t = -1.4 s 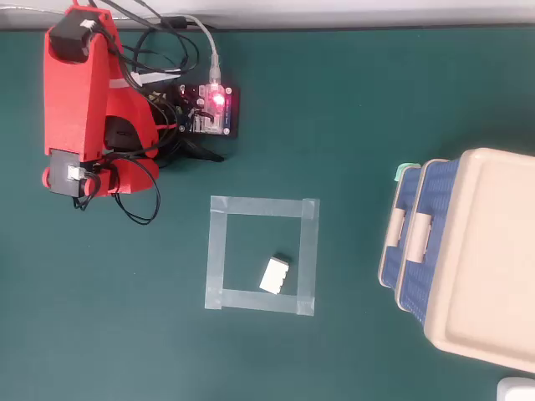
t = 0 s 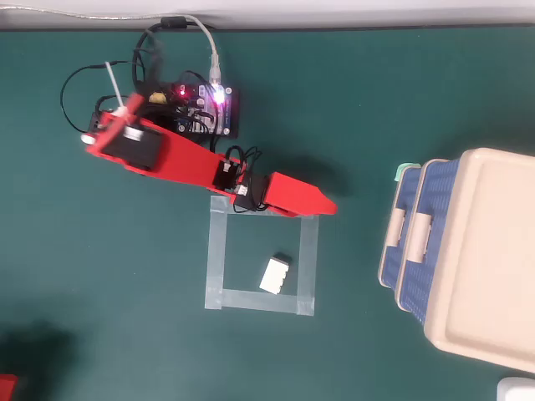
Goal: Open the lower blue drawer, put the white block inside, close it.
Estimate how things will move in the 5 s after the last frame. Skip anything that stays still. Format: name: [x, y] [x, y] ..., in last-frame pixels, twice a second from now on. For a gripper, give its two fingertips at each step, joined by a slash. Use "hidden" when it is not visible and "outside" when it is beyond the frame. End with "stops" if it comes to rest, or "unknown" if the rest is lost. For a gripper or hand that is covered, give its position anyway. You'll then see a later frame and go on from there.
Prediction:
white block: [274, 275] [274, 275] [274, 275] [274, 275] [274, 275] [274, 275] [274, 277] [272, 288] [270, 299] [283, 296] [358, 236]
blue drawer with beige handle: [440, 238] [440, 238] [440, 238] [415, 233] [401, 230] [386, 227] [374, 224] stops
gripper: [322, 210]/[332, 208] [394, 227]/[399, 221] [399, 226]/[405, 224] [372, 220]/[375, 220] [326, 219]/[330, 219] [251, 231]/[266, 237] [258, 261]/[279, 272] [273, 270]/[292, 280] [267, 264]/[278, 269] [310, 263]/[322, 269] [374, 217]/[388, 221]

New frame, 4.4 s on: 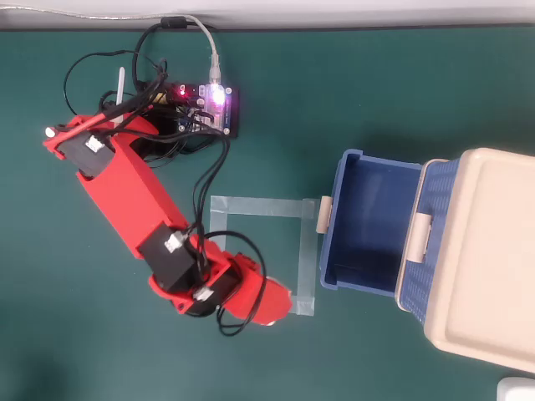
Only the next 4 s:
white block: [268, 307] [343, 248] [374, 219] [375, 216] hidden hidden hidden hidden hidden
blue drawer with beige handle: [374, 224] [374, 224] [374, 224] [375, 224] [414, 232] [440, 238] stops
gripper: [281, 287]/[292, 294] [374, 216]/[388, 220] [321, 204]/[347, 211] [264, 212]/[289, 216] [371, 227]/[397, 227] [301, 242]/[328, 248] [120, 202]/[145, 202] [135, 176]/[158, 174] [135, 176]/[158, 174]

